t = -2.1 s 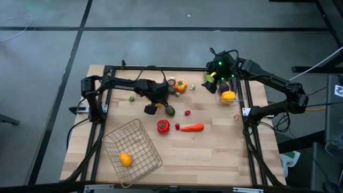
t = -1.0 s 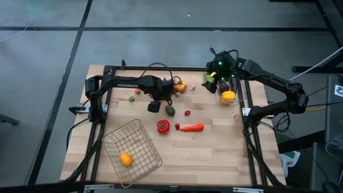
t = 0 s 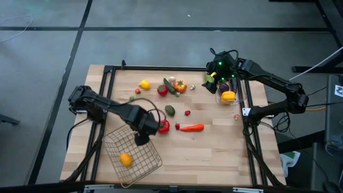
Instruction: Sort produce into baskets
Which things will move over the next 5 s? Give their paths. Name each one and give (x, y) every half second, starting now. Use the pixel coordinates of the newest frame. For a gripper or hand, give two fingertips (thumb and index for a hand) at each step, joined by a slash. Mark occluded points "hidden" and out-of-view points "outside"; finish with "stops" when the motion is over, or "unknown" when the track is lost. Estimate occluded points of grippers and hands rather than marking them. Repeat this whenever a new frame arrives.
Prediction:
yellow lemon: hidden hidden hidden hidden hidden hidden (130, 137) (130, 137) (127, 139) (125, 143) (125, 143)
wire basket: (132, 152) (131, 149) (129, 143) (127, 140) (127, 139) (127, 139) (127, 139) (126, 140) (118, 144) (115, 146) (115, 146)
orange mango: (125, 159) (125, 157) (122, 151) (120, 147) (120, 146) (120, 146) (120, 146) (119, 147) (112, 148) (109, 150) (109, 150)
robot's left gripper: (137, 123)/(140, 133) (124, 129)/(127, 138) (120, 118)/(122, 127) (121, 116)/(120, 125) (121, 119)/(121, 128) (119, 118)/(120, 129) (143, 124)/(145, 136) (157, 128)/(158, 140) (145, 139)/(144, 151) (143, 142)/(142, 154) (158, 114)/(158, 126)

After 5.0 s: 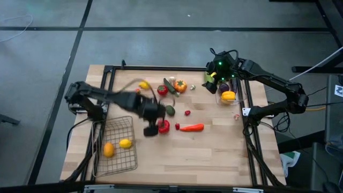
hand on the left: outside outside outside (124, 191)/(121, 181) (124, 191)/(121, 181) (124, 191)/(121, 182) (124, 191)/(121, 183) (125, 192)/(122, 186) (127, 192)/(124, 188) outside outside
robot's left gripper: (158, 114)/(158, 126) (148, 73)/(152, 82) (146, 73)/(150, 81) (146, 78)/(148, 87) (145, 79)/(147, 88) (146, 79)/(146, 88) (143, 84)/(143, 91) (144, 85)/(144, 91) (146, 86)/(146, 92) (146, 86)/(146, 93) (135, 96)/(137, 104)

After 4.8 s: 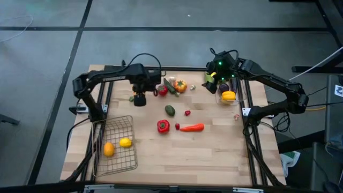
robot's left gripper: (139, 91)/(139, 98) (133, 109)/(135, 117) (122, 126)/(125, 134) (120, 130)/(123, 137) (120, 129)/(123, 137) (120, 129)/(125, 138) (132, 124)/(137, 132) (159, 85)/(164, 93) (166, 85)/(172, 94) (169, 90)/(174, 100) (169, 90)/(174, 100)
robot's right gripper: (202, 85)/(207, 74) (202, 85)/(207, 74) (202, 85)/(207, 74) (202, 85)/(207, 74) (202, 85)/(207, 74) (202, 85)/(207, 74) (202, 85)/(207, 74) (202, 85)/(207, 74) (202, 85)/(207, 74) (196, 77)/(201, 66) (192, 74)/(198, 63)

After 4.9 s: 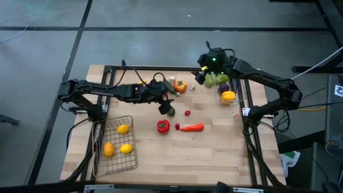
hand on the right: outside outside outside (205, 191)/(208, 183) outside outside outside outside outside outside (259, 192)/(266, 186)
robot's right gripper: (192, 72)/(198, 61) (193, 84)/(195, 73) (193, 91)/(194, 80) (193, 91)/(193, 85) (196, 90)/(196, 86) (207, 83)/(207, 79) (224, 79)/(225, 75) (230, 76)/(232, 73) (231, 71)/(233, 67) (229, 72)/(232, 67) (227, 72)/(231, 66)

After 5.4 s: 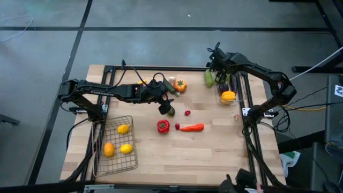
long light green gourd: (209, 78) (209, 78) (209, 78) (209, 78) (209, 78) (211, 81) (208, 88) (206, 89) (206, 89) (206, 86) (209, 82)
hand on the right: (251, 191)/(258, 183) (233, 192)/(238, 185) (225, 191)/(230, 184) (226, 190)/(232, 183) (226, 190)/(231, 184) outside outside outside outside outside outside
robot's right gripper: (222, 73)/(225, 66) (205, 70)/(208, 63) (200, 67)/(204, 62) (204, 74)/(209, 69) (205, 78)/(210, 74) (206, 82)/(211, 78) (204, 89)/(209, 85) (204, 89)/(208, 85) (204, 89)/(207, 86) (203, 86)/(206, 82) (206, 82)/(209, 79)

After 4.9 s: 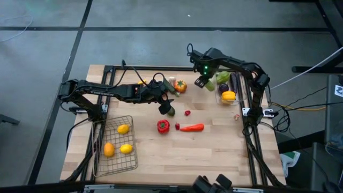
long light green gourd: (207, 83) (217, 79) (224, 77) (229, 76) (229, 76) (229, 76) (230, 76) (228, 83) stops
robot's left gripper: (168, 90)/(174, 100) (168, 90)/(174, 100) (168, 90)/(174, 100) (168, 90)/(174, 100) (168, 90)/(174, 100) (168, 90)/(174, 100) (168, 90)/(174, 100) (168, 90)/(174, 100) (168, 90)/(174, 100) (174, 96)/(178, 107) (182, 97)/(183, 109)
robot's right gripper: (205, 83)/(208, 79) (215, 80)/(217, 76) (222, 73)/(224, 68) (228, 78)/(231, 73) (227, 75)/(230, 71) (227, 75)/(230, 71) (228, 76)/(231, 72) (228, 75)/(231, 71) (228, 76)/(231, 72) (230, 73)/(233, 69) (224, 77)/(227, 73)

